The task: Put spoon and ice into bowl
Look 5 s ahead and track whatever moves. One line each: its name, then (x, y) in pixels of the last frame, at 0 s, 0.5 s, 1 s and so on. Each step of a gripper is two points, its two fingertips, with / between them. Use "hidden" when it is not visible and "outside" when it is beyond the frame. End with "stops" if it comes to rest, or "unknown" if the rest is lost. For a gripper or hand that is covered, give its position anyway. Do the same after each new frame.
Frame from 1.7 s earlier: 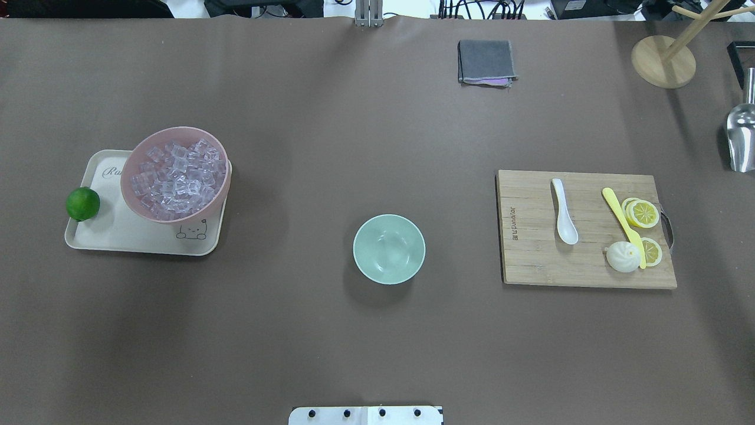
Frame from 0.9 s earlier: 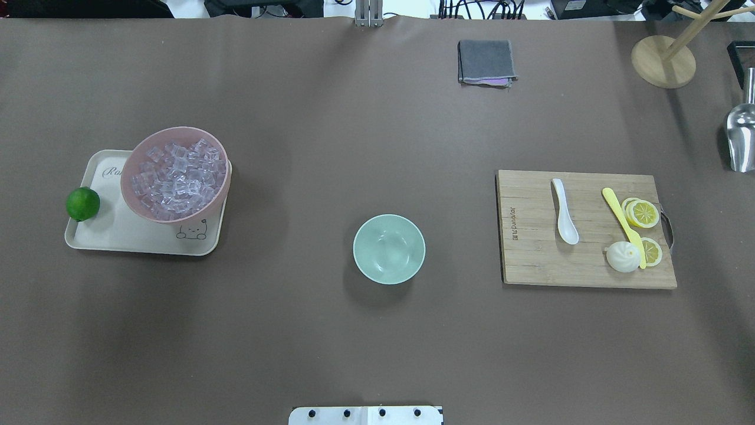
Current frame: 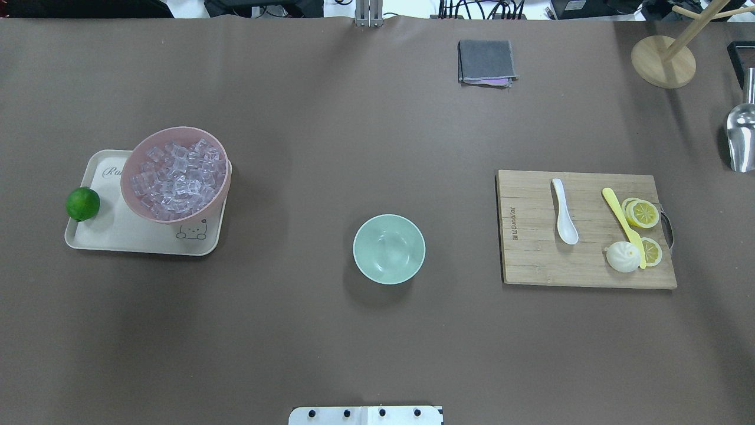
robot's left gripper: outside outside outside outside/(32, 97) (81, 123)/(122, 126) (140, 153)/(181, 159) (163, 170)/(198, 178) (174, 177)/(205, 185) (179, 180)/(201, 186) (182, 183)/(202, 188) (184, 186)/(203, 191)
robot's right gripper: outside outside outside (748, 135)/outside (655, 152)/(708, 153) (622, 163)/(675, 164) stops

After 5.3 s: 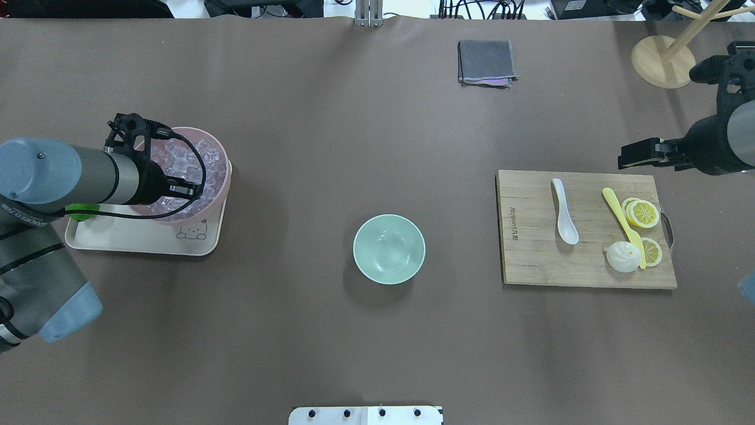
clear ice cube: hidden hidden hidden (182, 192) (182, 192) (182, 192) (182, 192) (182, 192) (182, 192) (178, 187) (190, 176)
robot's left gripper: (185, 187)/(203, 191) (188, 187)/(205, 191) (180, 184)/(198, 190) (176, 185)/(193, 192) (163, 181)/(179, 188) (159, 182)/(176, 190) (159, 183)/(177, 191) (160, 184)/(178, 192) (163, 185)/(178, 191) (167, 184)/(176, 188) (172, 169)/(182, 174)

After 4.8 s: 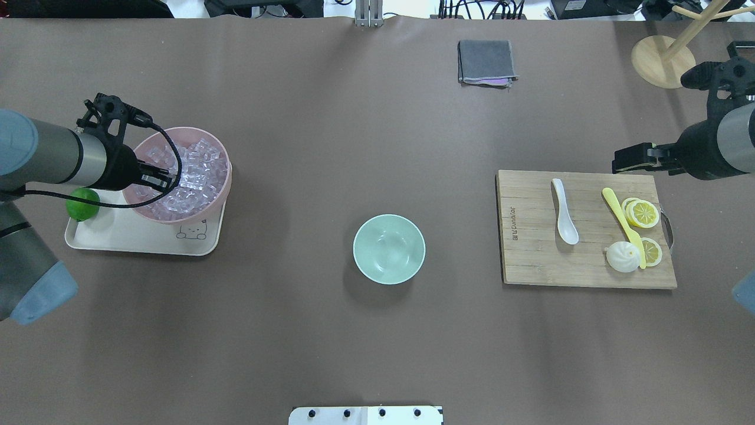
clear ice cube: (175, 183) (220, 164) (283, 168) (361, 223) (395, 256) stops
robot's left gripper: (168, 177)/(178, 182) (196, 152)/(207, 155) (277, 164)/(288, 165) (359, 224)/(371, 225) (378, 247)/(390, 248) (377, 245)/(401, 247) (326, 204)/(372, 207) (163, 130)/(215, 142) outside outside outside
robot's right gripper: (615, 168)/(668, 169) (615, 168)/(667, 169) (615, 167)/(668, 168) (615, 167)/(667, 168) (613, 169)/(666, 169) (611, 168)/(663, 169) (607, 170)/(659, 171) (596, 176)/(648, 177) (573, 182)/(621, 181) (554, 186)/(597, 184) (543, 192)/(582, 190)

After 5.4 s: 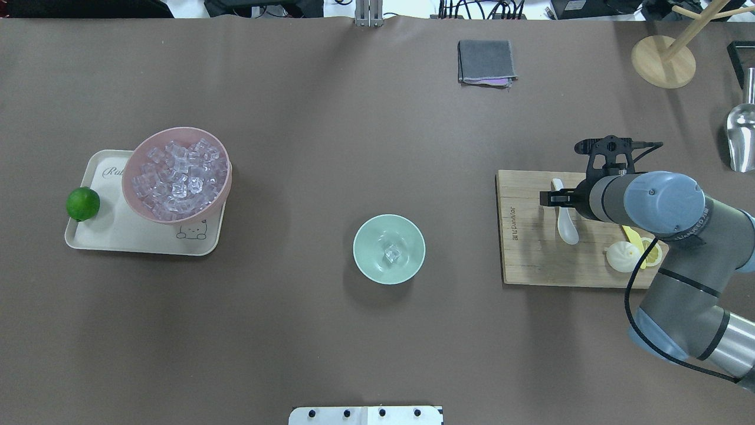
white ceramic spoon: (565, 214) (565, 214) (559, 211) (541, 205) (494, 209) hidden hidden hidden hidden (389, 240) (389, 240)
robot's right gripper: (547, 196)/(582, 195) (549, 199)/(572, 200) (554, 198)/(561, 198) (538, 191)/(545, 192) (498, 187)/(506, 191) (449, 213)/(456, 218) (416, 218)/(422, 223) (404, 215)/(412, 222) (390, 194)/(428, 220) (427, 157)/(474, 176) (524, 121)/(580, 124)

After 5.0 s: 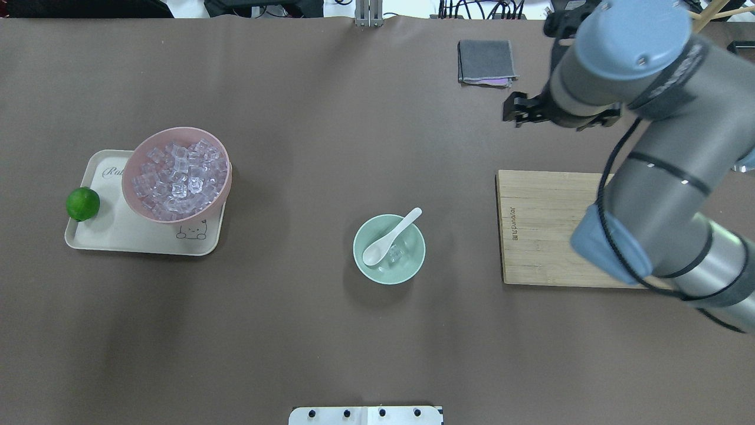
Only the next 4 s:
robot's right gripper: (516, 123)/(572, 127) (662, 111)/(721, 102) outside outside outside outside outside outside outside

